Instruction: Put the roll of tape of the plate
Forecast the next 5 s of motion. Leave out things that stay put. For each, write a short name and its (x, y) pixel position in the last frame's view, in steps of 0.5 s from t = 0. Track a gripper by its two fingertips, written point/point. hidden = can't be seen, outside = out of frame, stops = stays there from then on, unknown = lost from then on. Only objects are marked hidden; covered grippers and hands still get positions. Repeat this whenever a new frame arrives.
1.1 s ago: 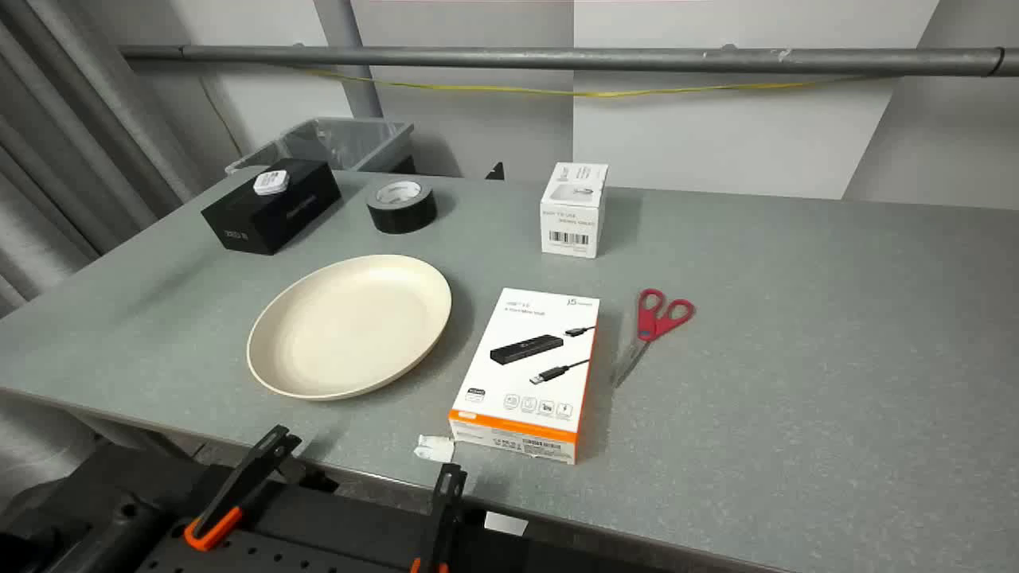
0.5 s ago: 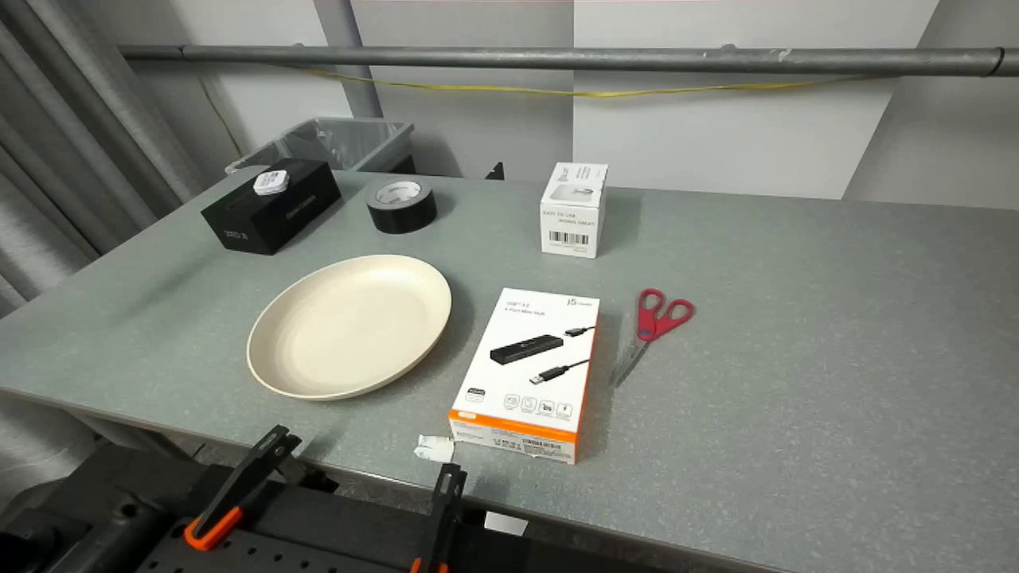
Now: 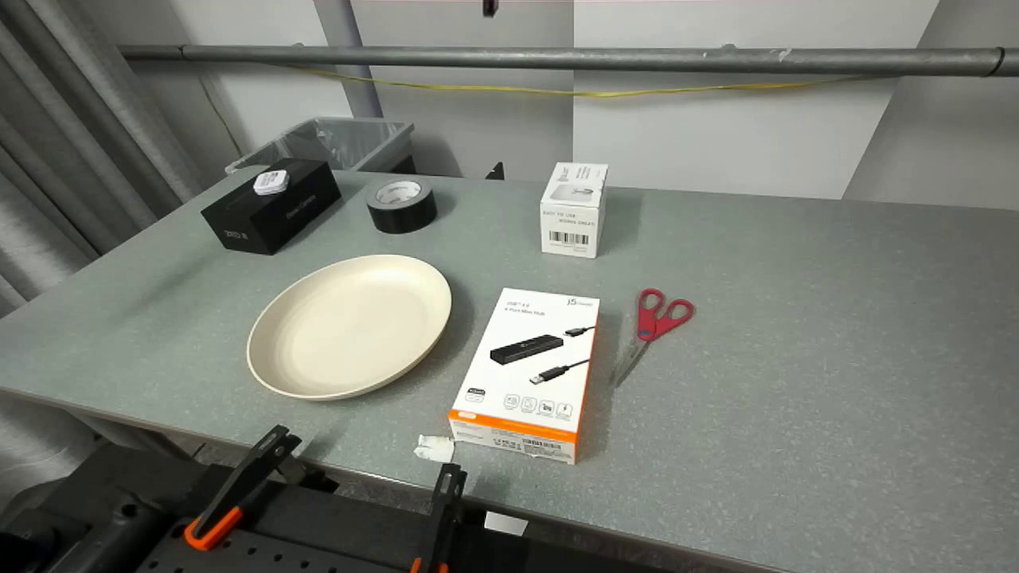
black roll of tape: (401, 205) (401, 205) (401, 205) (401, 205) (401, 205) (401, 205) (401, 205) (401, 205) (401, 198) (400, 190) (383, 190)
gripper: (490, 8)/outside (476, 68)/(383, 55) (470, 74)/(379, 61) (448, 120)/(383, 115) (446, 155)/(394, 150) (444, 164)/(391, 160) (447, 197)/(398, 194) (443, 199)/(397, 196) (443, 202)/(414, 200) (437, 200)/(424, 199) (417, 169)/(402, 169)

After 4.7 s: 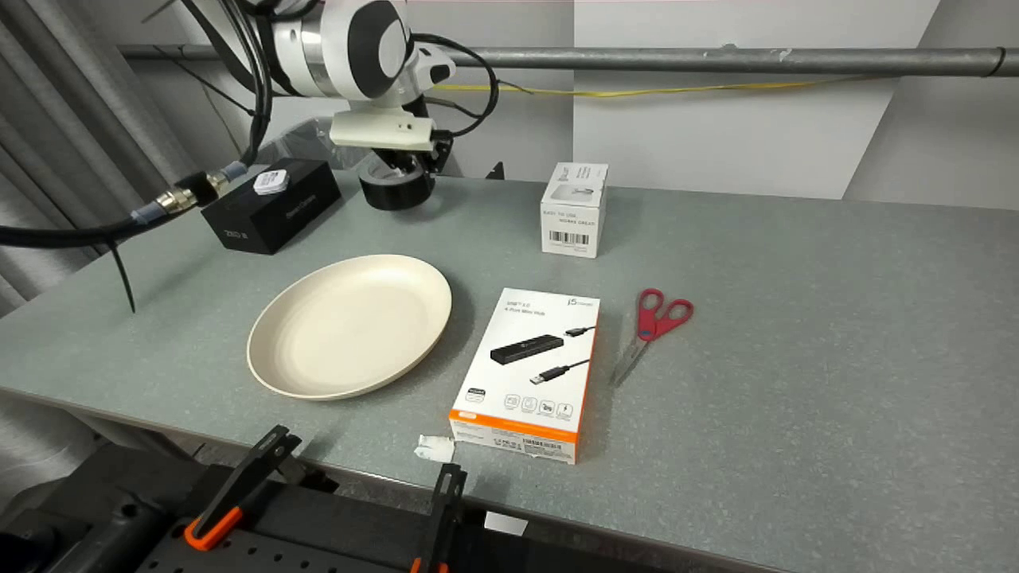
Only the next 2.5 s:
black roll of tape: (396, 181) (371, 198) (348, 221) (349, 273) (357, 300) (361, 310)
gripper: (430, 185)/(417, 185) (412, 170)/(395, 171) (404, 220)/(384, 223) (402, 263)/(382, 267) (402, 292)/(383, 295) (418, 279)/(375, 285)

